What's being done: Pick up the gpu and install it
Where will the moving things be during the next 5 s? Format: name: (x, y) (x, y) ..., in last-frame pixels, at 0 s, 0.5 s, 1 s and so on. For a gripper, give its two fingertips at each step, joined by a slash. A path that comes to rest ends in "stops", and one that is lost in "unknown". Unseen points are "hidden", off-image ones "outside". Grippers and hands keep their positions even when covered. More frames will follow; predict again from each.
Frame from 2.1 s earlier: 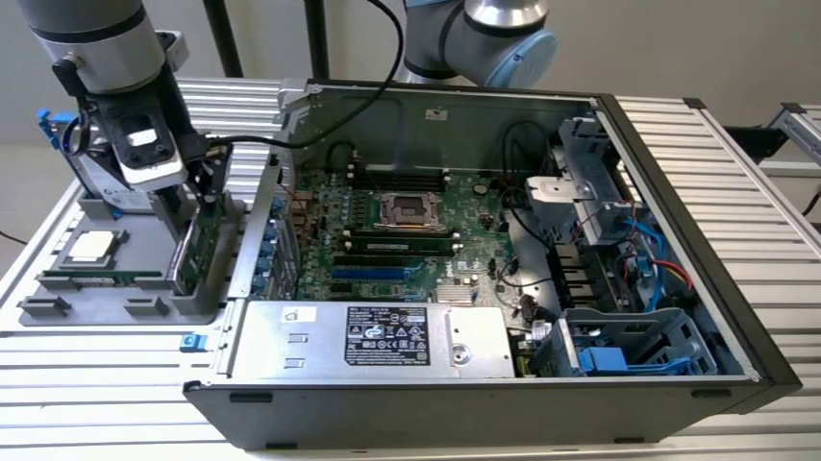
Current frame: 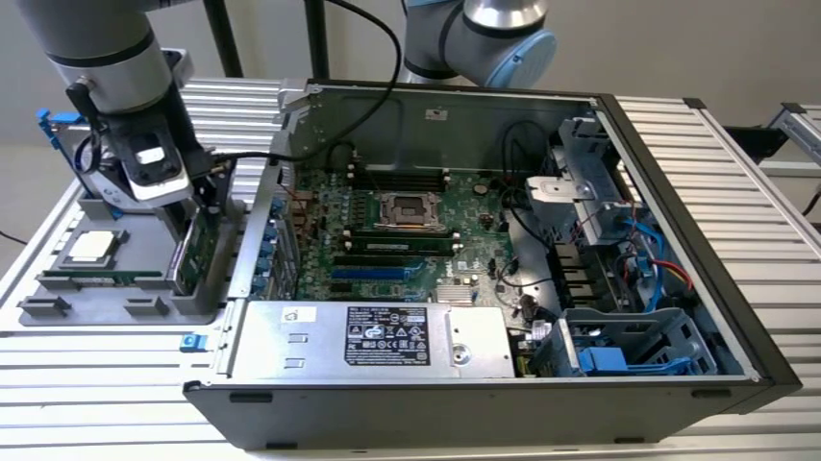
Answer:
gripper: (228, 220)/(154, 216) (228, 222)/(155, 218) (228, 224)/(155, 220) (228, 226)/(155, 223) (229, 229)/(156, 225) (229, 230)/(157, 227) (228, 231)/(157, 227) (228, 231)/(156, 227) (228, 231)/(156, 227) (196, 236)/(196, 236) (196, 236)/(196, 236)

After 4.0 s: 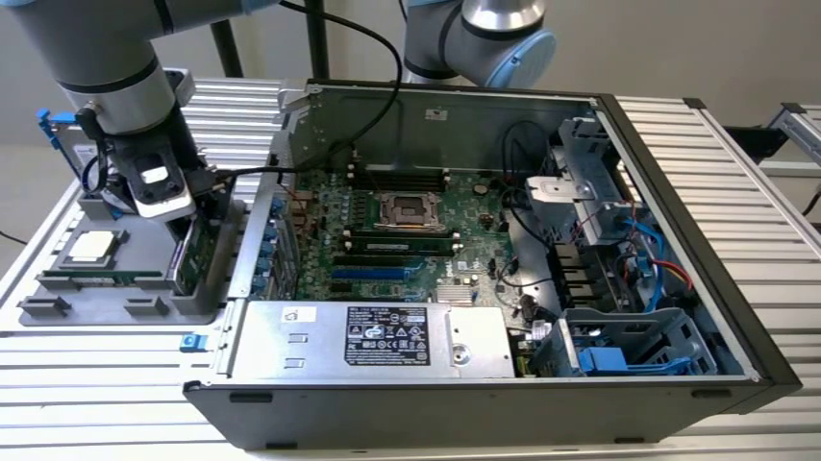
gripper: (228, 231)/(156, 227) (196, 236)/(196, 236) (196, 236)/(196, 236) (196, 236)/(196, 236) (196, 236)/(196, 236) (196, 236)/(196, 236) (196, 236)/(196, 236) (195, 233)/(195, 233) (193, 229)/(193, 229) stops

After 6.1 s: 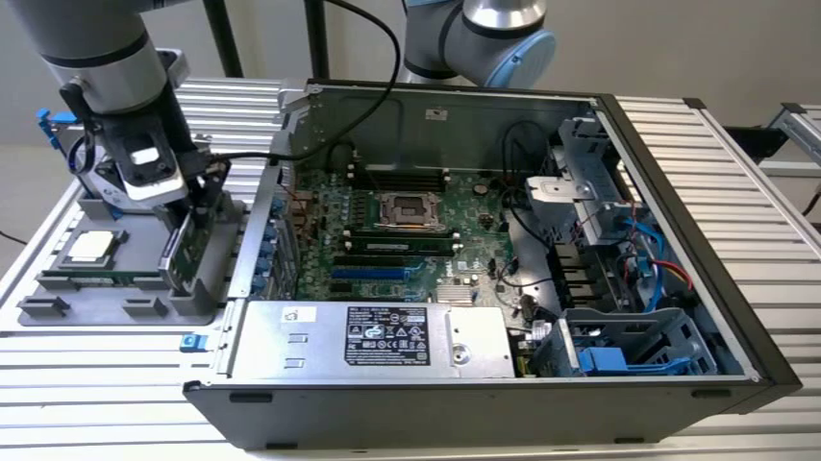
green graphics card: (190, 238) (189, 237) (189, 236) (187, 234) (185, 232) (185, 229) (184, 227) (183, 226) (181, 224) stops
gripper: (190, 224)/(190, 224) (190, 222)/(190, 222) (189, 220)/(189, 220) (188, 218)/(188, 218) (187, 216)/(187, 216) (186, 214)/(186, 214) (185, 212)/(185, 212) (184, 210)/(184, 210) (183, 208)/(183, 208) stops

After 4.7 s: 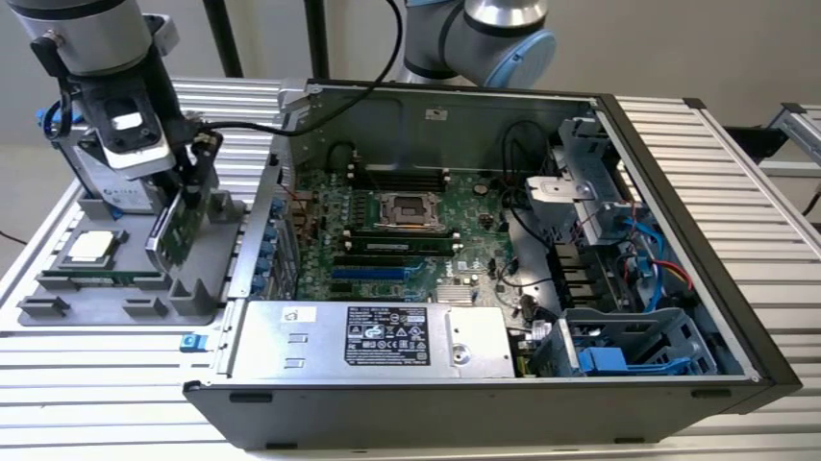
green graphics card: (180, 220) (178, 218) (177, 216) (176, 215) (176, 215) (176, 214) (175, 213) (174, 212) (173, 209) stops
gripper: (181, 204)/(181, 204) (180, 202)/(180, 202) (180, 200)/(180, 200) (179, 199)/(179, 199) (178, 197)/(178, 197) (178, 197)/(178, 197) (178, 197)/(178, 197) (178, 196)/(178, 196) (176, 193)/(176, 193) stops

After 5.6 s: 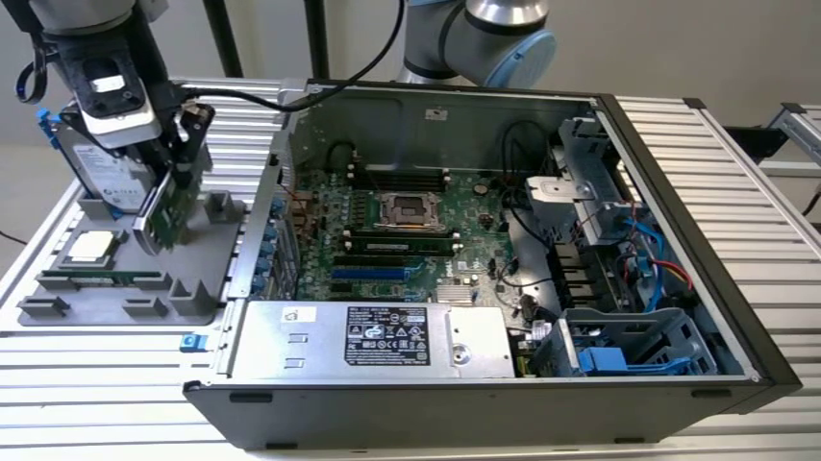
green graphics card: (169, 201) (168, 198) (167, 195) (166, 192) (164, 190) (163, 187) (162, 185) (160, 183) (159, 180) stops
gripper: (172, 184)/(172, 184) (171, 182)/(171, 182) (170, 178)/(170, 178) (168, 175)/(168, 175) (167, 172)/(167, 172) (166, 169)/(166, 169) (165, 167)/(165, 167) (163, 164)/(163, 164) (162, 162)/(162, 162) stops

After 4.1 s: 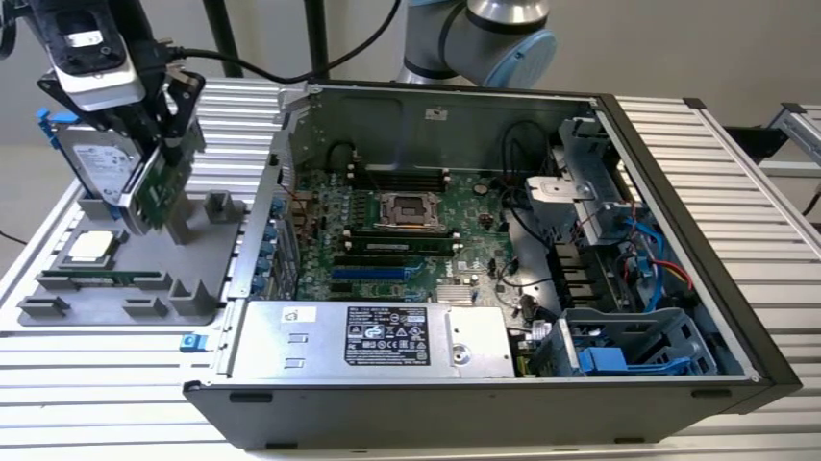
green graphics card: (159, 179) (158, 177) (157, 174) (156, 172) (155, 169) (153, 167) (152, 164) (151, 163) (150, 161) stops
gripper: (162, 161)/(162, 161) (161, 159)/(161, 159) (160, 157)/(160, 157) (159, 155)/(159, 155) (158, 152)/(158, 152) (157, 150)/(157, 150) (156, 147)/(156, 147) (155, 145)/(155, 145) (154, 143)/(154, 143) stops

